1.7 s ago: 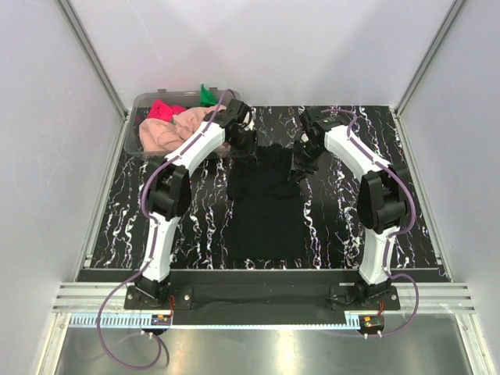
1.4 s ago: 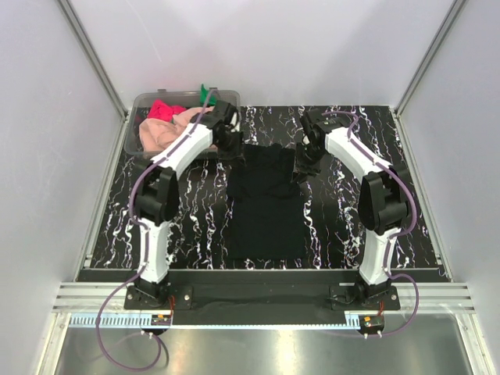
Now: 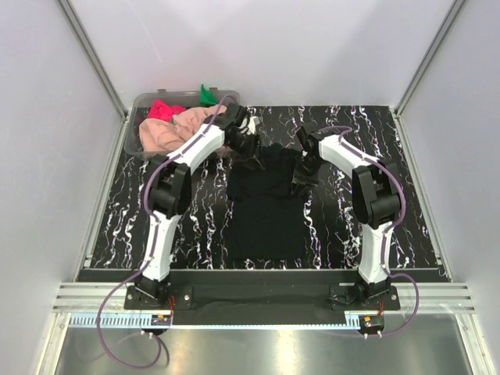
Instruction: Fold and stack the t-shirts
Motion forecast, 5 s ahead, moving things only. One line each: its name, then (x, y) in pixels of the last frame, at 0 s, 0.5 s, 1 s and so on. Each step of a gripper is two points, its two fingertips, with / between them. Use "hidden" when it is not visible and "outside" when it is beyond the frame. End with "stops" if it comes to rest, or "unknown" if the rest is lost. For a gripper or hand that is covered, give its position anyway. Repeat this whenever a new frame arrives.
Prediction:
robot's left gripper: (255, 168)/(264, 167) (270, 176)/(279, 176) (276, 175)/(284, 173) (280, 172)/(281, 172) (274, 168)/(281, 167) (259, 165)/(268, 164) (256, 202)/(265, 202) (257, 210)/(266, 211) (247, 212)/(256, 214) (242, 216)/(249, 217) (243, 220)/(243, 220)
robot's right gripper: (294, 193)/(299, 194) (292, 196)/(297, 197) (291, 197)/(295, 198) (290, 204)/(290, 204) (293, 196)/(298, 197) (293, 163)/(298, 164) (290, 160)/(295, 161) (288, 159)/(293, 160) (290, 162)/(294, 163) stops

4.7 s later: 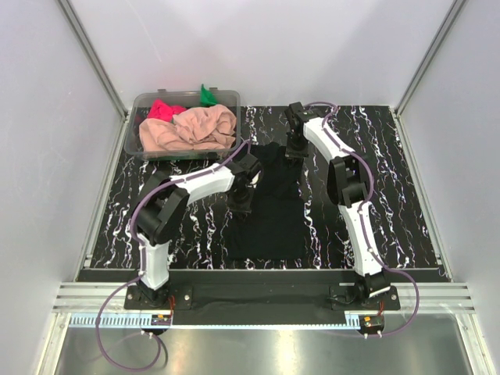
robot's left gripper: (243, 219)/(244, 219) (243, 220)/(243, 220) (244, 221)/(244, 221) (237, 222)/(246, 224) (222, 236)/(235, 236) (220, 255)/(234, 253) (229, 253)/(243, 250) (230, 254)/(243, 250) (228, 256)/(241, 252) (232, 256)/(244, 250) (236, 256)/(248, 250)
robot's right gripper: (292, 166)/(292, 166) (291, 162)/(291, 162) (286, 158)/(287, 158) (287, 148)/(293, 149) (319, 208)/(326, 211) (315, 232)/(321, 235) (311, 245)/(319, 249) (306, 246)/(314, 251) (305, 253)/(314, 259) (300, 251)/(309, 257) (294, 246)/(302, 252)

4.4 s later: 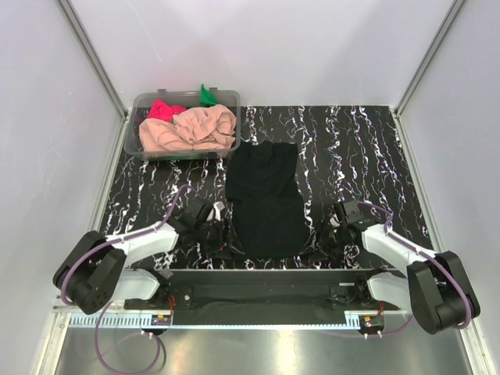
black t-shirt: (266, 201) (266, 201) (266, 201) (266, 201) (266, 201) (266, 199) (267, 196) (267, 190) (267, 185) (266, 177) (265, 170)
robot's left gripper: (231, 256)/(244, 251) (236, 256)/(248, 250) (238, 256)/(249, 250) (241, 255)/(251, 250) (244, 254)/(244, 254) (240, 249)/(240, 249) (242, 241)/(242, 241) (243, 227)/(243, 227) (248, 204)/(248, 204) (248, 175)/(248, 175) (246, 153)/(246, 153)
robot's right gripper: (301, 252)/(309, 258) (295, 247)/(303, 253) (294, 246)/(301, 251) (294, 247)/(297, 250) (293, 247)/(293, 247) (299, 244)/(299, 244) (300, 243)/(300, 243) (300, 230)/(300, 230) (297, 212)/(297, 212) (287, 178)/(287, 178) (289, 156)/(289, 156)

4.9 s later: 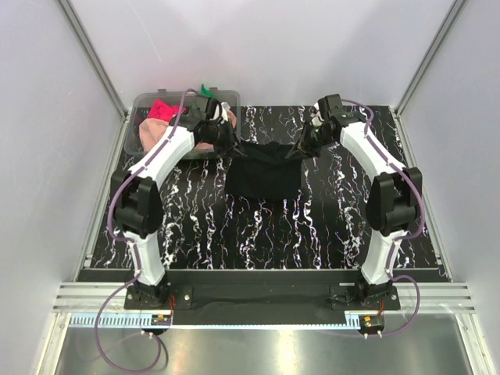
robot's left gripper: (246, 155)/(246, 155) (248, 150)/(248, 150) (245, 148)/(245, 148) (245, 149)/(245, 149) (240, 147)/(248, 142) (231, 138)/(238, 133) (263, 175)/(272, 173) (255, 179)/(264, 177) (249, 183)/(258, 181) (244, 186)/(253, 184) (247, 189)/(247, 189)
robot's right gripper: (289, 158)/(289, 158) (291, 153)/(291, 153) (293, 150)/(293, 150) (291, 148)/(294, 151) (295, 139)/(300, 143) (298, 120)/(303, 124) (288, 166)/(293, 169) (285, 168)/(290, 171) (284, 173)/(288, 176) (283, 180)/(288, 182) (285, 188)/(285, 188)

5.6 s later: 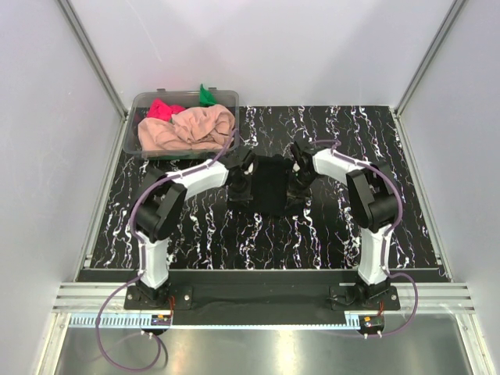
black t-shirt: (267, 185) (267, 214) (268, 218) stops
robot's left gripper: (248, 205)/(248, 205) (245, 241)/(245, 241) (241, 202)/(251, 202) (241, 199)/(249, 200) (243, 189)/(250, 190) (237, 191)/(244, 192) (232, 193)/(239, 193) (219, 187)/(227, 186) (231, 228)/(231, 228) (220, 244)/(220, 244) (210, 253)/(231, 255)
robot's right gripper: (288, 208)/(288, 208) (291, 237)/(291, 237) (284, 209)/(286, 209) (283, 210)/(284, 210) (296, 196)/(297, 197) (300, 191)/(300, 191) (301, 185)/(301, 185) (308, 173)/(308, 173) (297, 219)/(297, 219) (303, 230)/(303, 230) (287, 217)/(292, 218)

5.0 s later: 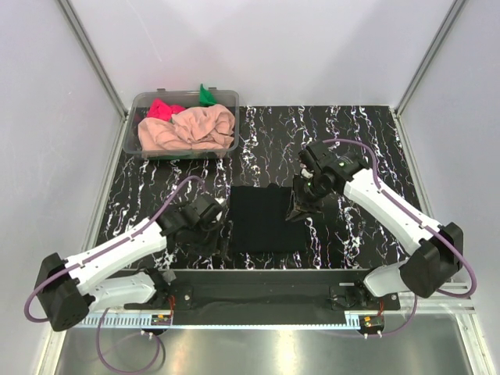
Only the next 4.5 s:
robot's left gripper: (211, 254)/(230, 256) (205, 233)/(225, 228) (212, 226)/(228, 220) (217, 240)/(232, 231) (220, 240)/(233, 231) (222, 240)/(235, 230) (223, 242)/(235, 232) (224, 242)/(236, 232) (225, 243)/(237, 233) (229, 244)/(241, 234)
robot's right gripper: (288, 218)/(292, 219) (307, 211)/(317, 216) (307, 218)/(317, 226) (302, 220)/(310, 229) (304, 227)/(312, 237) (301, 233)/(309, 243) (300, 229)/(308, 239) (294, 229)/(303, 238) (285, 233)/(294, 241) (284, 238)/(292, 246)

